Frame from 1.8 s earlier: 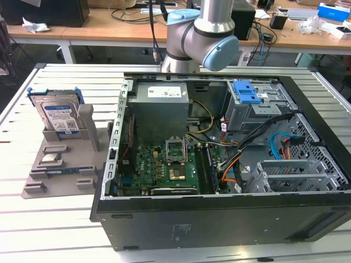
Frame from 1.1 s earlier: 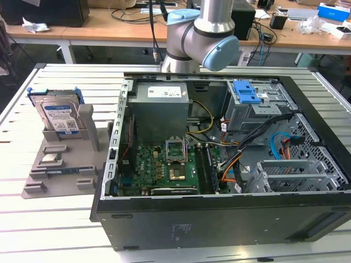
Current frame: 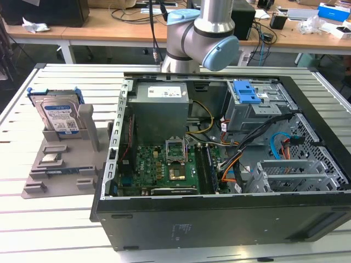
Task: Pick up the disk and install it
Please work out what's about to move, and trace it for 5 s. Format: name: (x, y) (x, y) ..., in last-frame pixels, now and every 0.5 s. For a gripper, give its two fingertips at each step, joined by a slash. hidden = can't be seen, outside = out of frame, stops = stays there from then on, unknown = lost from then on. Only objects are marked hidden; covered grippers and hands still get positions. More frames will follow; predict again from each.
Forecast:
gripper: (13, 78)/(11, 88) (14, 77)/(11, 89) (19, 81)/(14, 93) (26, 86)/(20, 99) (31, 90)/(25, 102) (39, 83)/(33, 94) (42, 84)/(37, 95) (46, 89)/(41, 99) (49, 92)/(44, 103) (51, 97)/(47, 108) (53, 101)/(49, 112)

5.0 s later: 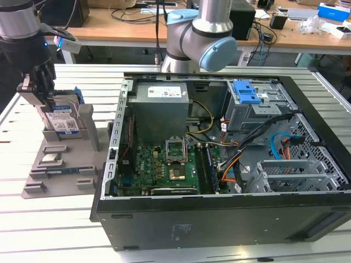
hard disk in blue caddy: (60, 113) (60, 113) (60, 113) (60, 114) (60, 114) (60, 114) (60, 113) (59, 109) (58, 106) (56, 102) (54, 95)
gripper: (53, 101)/(49, 112) (55, 101)/(50, 112) (56, 101)/(52, 112) (56, 102)/(53, 111) (56, 103)/(53, 110) (56, 103)/(53, 110) (56, 103)/(53, 110) (55, 100)/(52, 108) (53, 94)/(50, 101) (52, 89)/(49, 96) (50, 79)/(46, 87)

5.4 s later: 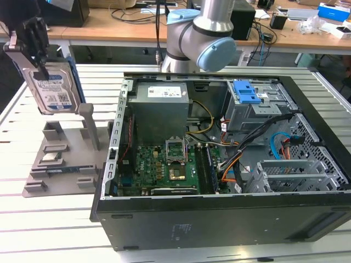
hard disk in blue caddy: (51, 87) (49, 79) (47, 72) (44, 66) (42, 60) (39, 51) (36, 43) (33, 35) (32, 28) (31, 23) (35, 23)
gripper: (47, 73)/(44, 80) (44, 63)/(40, 70) (42, 56)/(38, 63) (40, 49)/(35, 56) (38, 43)/(33, 49) (36, 37)/(31, 43) (33, 27)/(28, 33) (28, 14)/(23, 19) (24, 2)/(19, 7) (26, 2)/(21, 7) (32, 2)/(27, 7)

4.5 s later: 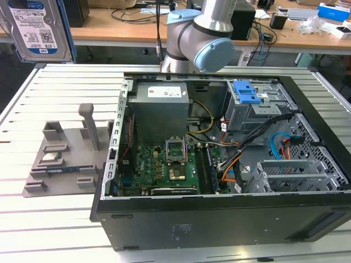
hard disk in blue caddy: (31, 23) (35, 23) (41, 23) (49, 24) (58, 24) (69, 24) (80, 24) (88, 24) (96, 24) (103, 25) (110, 25)
gripper: (26, 2)/(21, 7) (32, 2)/(27, 7) (39, 2)/(34, 7) (47, 2)/(43, 7) (57, 2)/(53, 7) (67, 2)/(64, 7) (76, 3)/(74, 8) (85, 3)/(82, 8) (92, 3)/(90, 8) (99, 3)/(97, 8) (107, 3)/(105, 8)

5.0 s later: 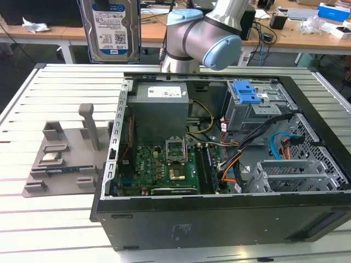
hard disk in blue caddy: (110, 25) (117, 25) (124, 25) (132, 25) (139, 25) (145, 26) (151, 26) (157, 26) (162, 26) (168, 26) (175, 26)
gripper: (107, 3)/(105, 8) (117, 4)/(116, 9) (123, 4)/(122, 9) (130, 4)/(129, 9) (135, 4)/(135, 9) (141, 4)/(141, 9) (146, 5)/(146, 9) (152, 5)/(153, 10) (158, 5)/(158, 10) (165, 5)/(166, 10) (172, 5)/(173, 10)

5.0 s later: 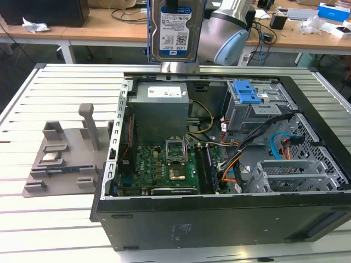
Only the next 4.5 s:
hard disk in blue caddy: (175, 26) (182, 27) (189, 27) (196, 27) (203, 27) (204, 28) (205, 29) (205, 30) (206, 32) (208, 35)
gripper: (172, 5)/(173, 10) (178, 6)/(180, 10) (185, 6)/(187, 11) (192, 6)/(194, 11) (200, 6)/(203, 11) (201, 6)/(203, 11) (201, 7)/(204, 11) (202, 8)/(204, 13) (203, 10)/(205, 15) (204, 12)/(207, 18)

